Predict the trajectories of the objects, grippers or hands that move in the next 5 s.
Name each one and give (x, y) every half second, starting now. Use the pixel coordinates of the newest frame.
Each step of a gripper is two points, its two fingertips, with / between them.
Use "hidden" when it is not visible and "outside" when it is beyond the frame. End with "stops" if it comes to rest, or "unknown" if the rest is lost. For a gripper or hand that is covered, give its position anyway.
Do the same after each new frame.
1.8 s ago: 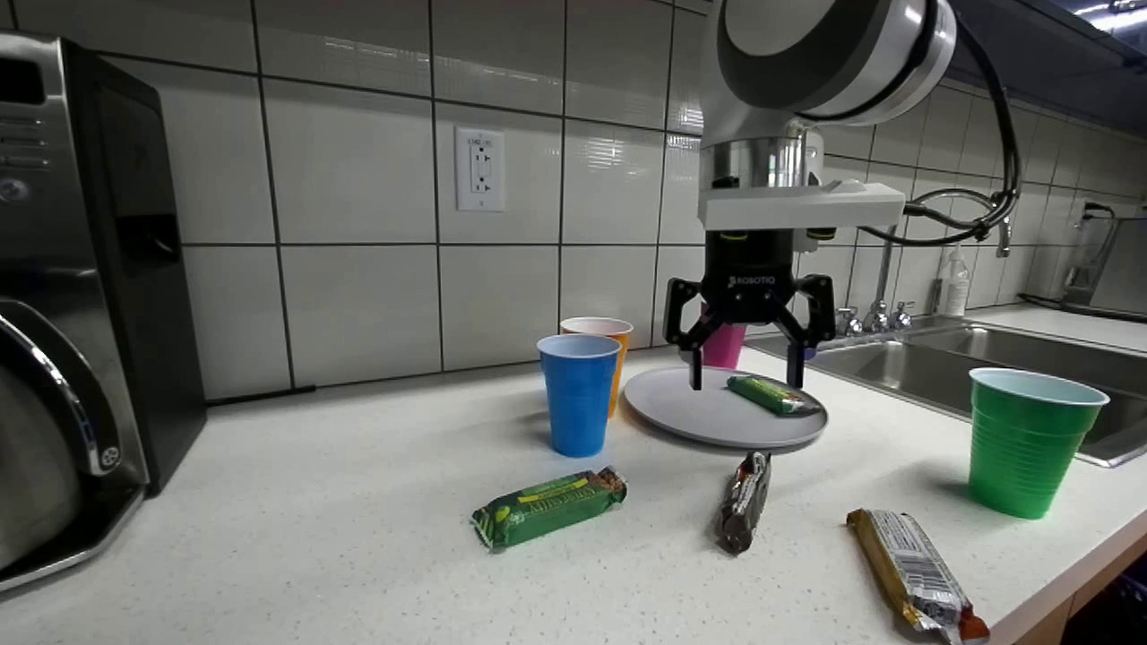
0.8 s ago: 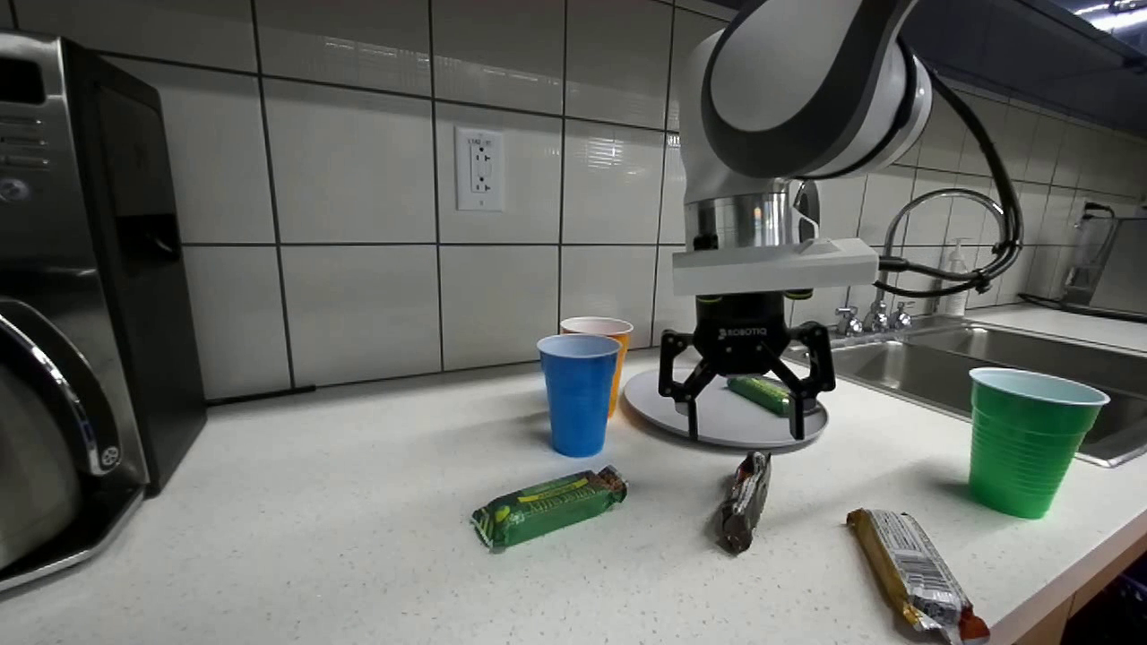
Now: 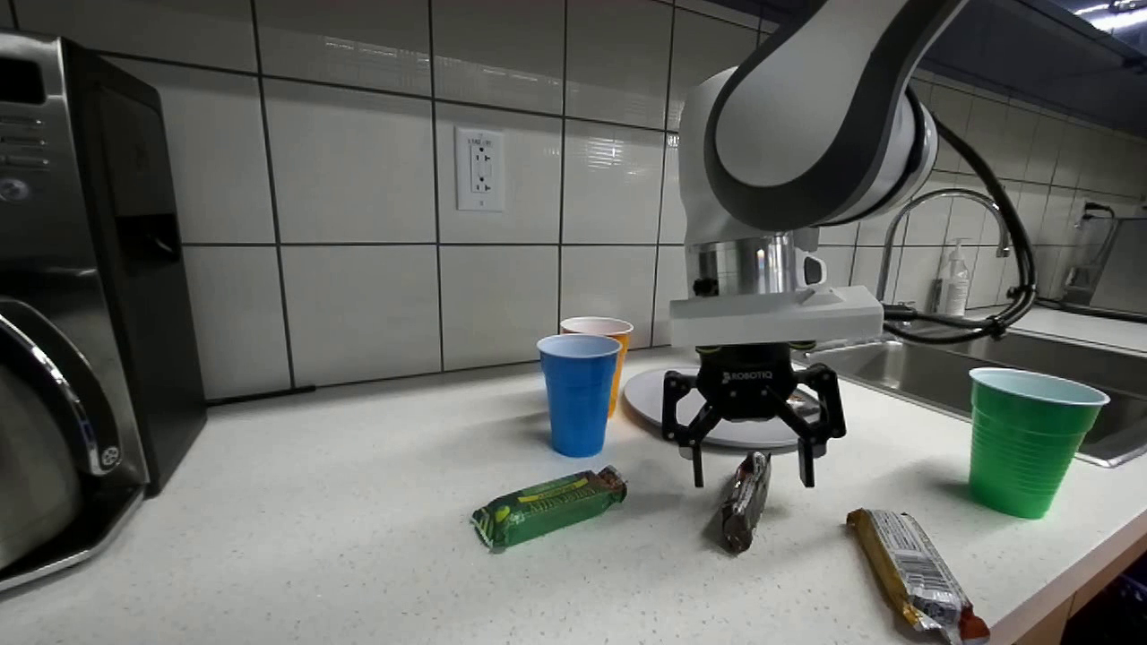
dark brown snack bar: (744, 500) (744, 500) (737, 499) (729, 498) (728, 467) (728, 427) (760, 414) (788, 391) (800, 384) (790, 385) (781, 386)
gripper: (801, 481)/(703, 484) (787, 490)/(690, 487) (780, 496)/(683, 487) (749, 501)/(700, 495) (730, 481)/(709, 478) (731, 435)/(710, 433) (763, 421)/(743, 419) (789, 391)/(770, 390) (800, 389)/(783, 391) (785, 381)/(770, 384) (775, 387)/(762, 390)

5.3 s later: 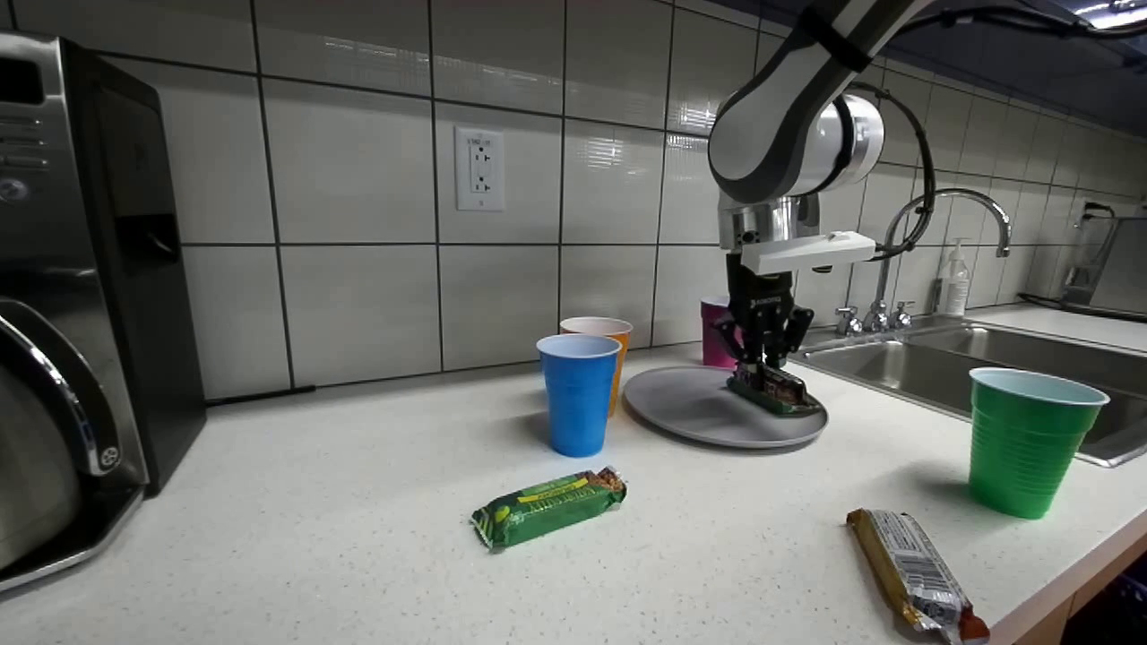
gripper: (772, 388)/(760, 391) (767, 392)/(755, 396) (769, 396)/(751, 401) (779, 378)/(730, 391) (771, 364)/(714, 377) (778, 366)/(711, 377) (805, 383)/(725, 394) (845, 413)/(750, 419) (865, 445)/(758, 443) (913, 485)/(787, 475) (963, 521)/(819, 502)

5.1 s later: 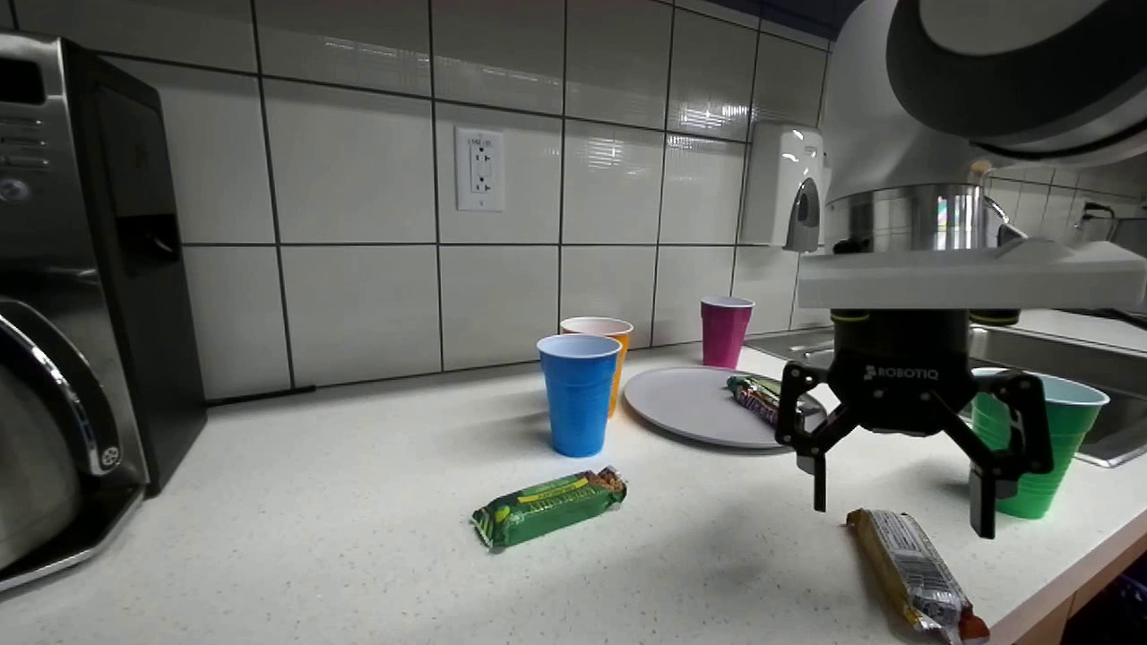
yellow and silver snack bar: (914, 573) (914, 573) (914, 573) (914, 573) (914, 573) (914, 573) (914, 573) (908, 572) (901, 570) (901, 563) (893, 545)
gripper: (973, 528)/(826, 508) (983, 524)/(837, 503) (990, 527)/(845, 505) (988, 526)/(844, 504) (981, 520)/(839, 499) (983, 535)/(841, 514) (967, 550)/(831, 526) (956, 561)/(843, 541) (927, 564)/(867, 553) (923, 560)/(863, 550) (920, 541)/(860, 535)

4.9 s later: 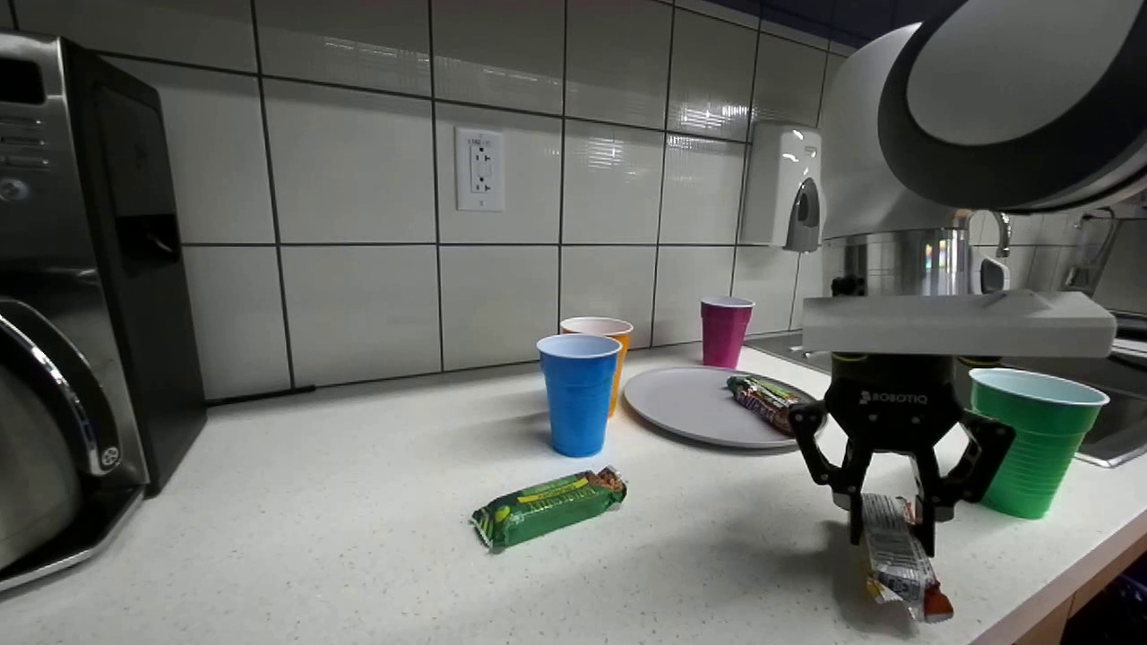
yellow and silver snack bar: (900, 555) (873, 518) (846, 480) (816, 438) (796, 412) (787, 403) (786, 404) (779, 407) (768, 414) (758, 411) (753, 411)
gripper: (918, 547)/(859, 540) (908, 512)/(851, 509) (866, 476)/(814, 473) (837, 436)/(792, 436) (813, 408)/(774, 412) (799, 391)/(764, 398) (804, 403)/(771, 410) (790, 396)/(760, 404) (783, 416)/(755, 425) (767, 406)/(740, 415) (764, 409)/(738, 418)

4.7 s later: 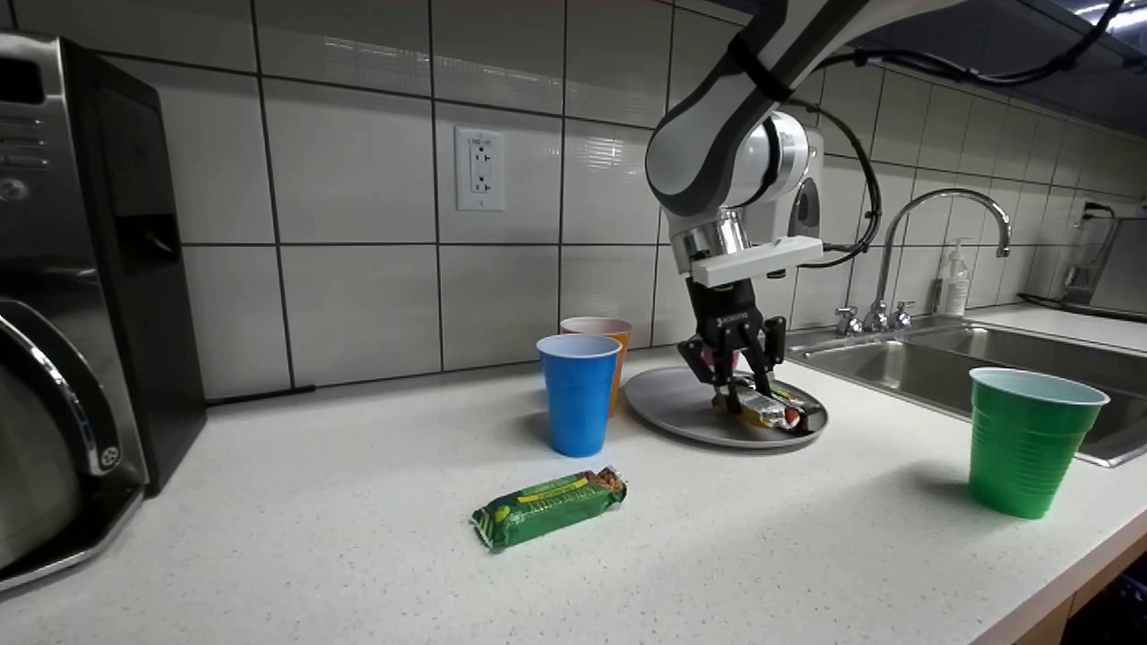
gripper: (765, 404)/(738, 414) (763, 409)/(737, 418) (775, 398)/(725, 416) (782, 391)/(724, 411) (803, 388)/(742, 406) (828, 398)/(757, 417) (818, 395)/(724, 407) (817, 410)/(708, 417) (790, 446)/(679, 442) (758, 469)/(646, 461) (760, 469)/(648, 461)

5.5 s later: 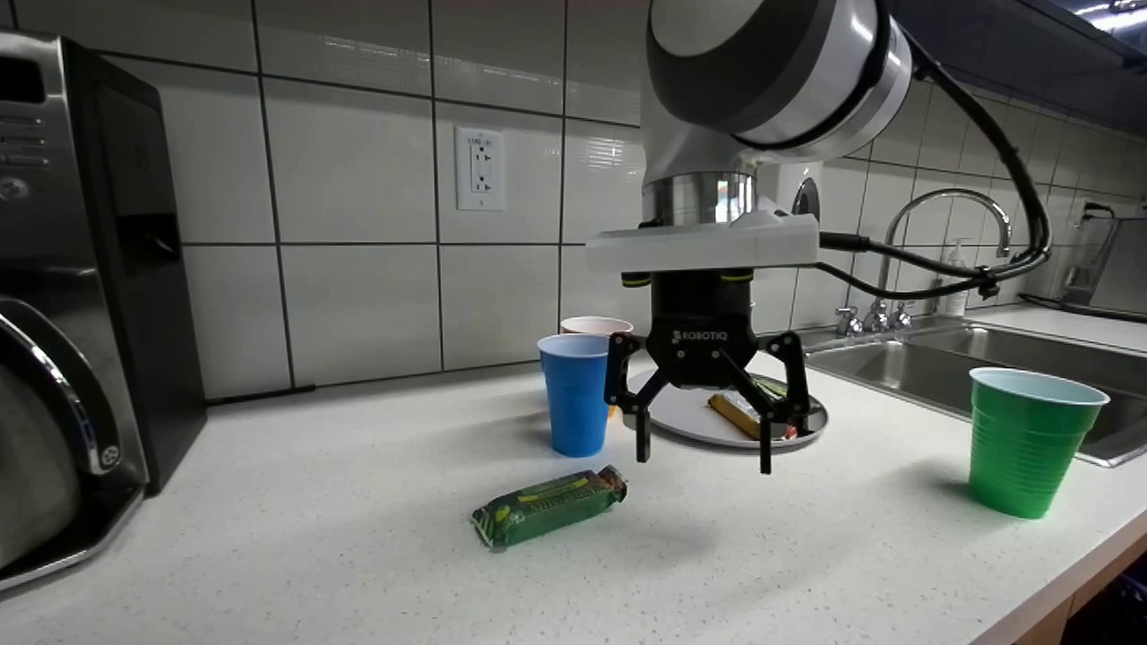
gripper: (760, 469)/(648, 461) (748, 467)/(637, 457) (704, 473)/(595, 459) (649, 481)/(547, 462) (606, 489)/(510, 466) (597, 487)/(510, 461) (607, 491)/(526, 464) (605, 500)/(527, 471) (606, 504)/(532, 473) (603, 512)/(537, 483) (582, 513)/(553, 500)

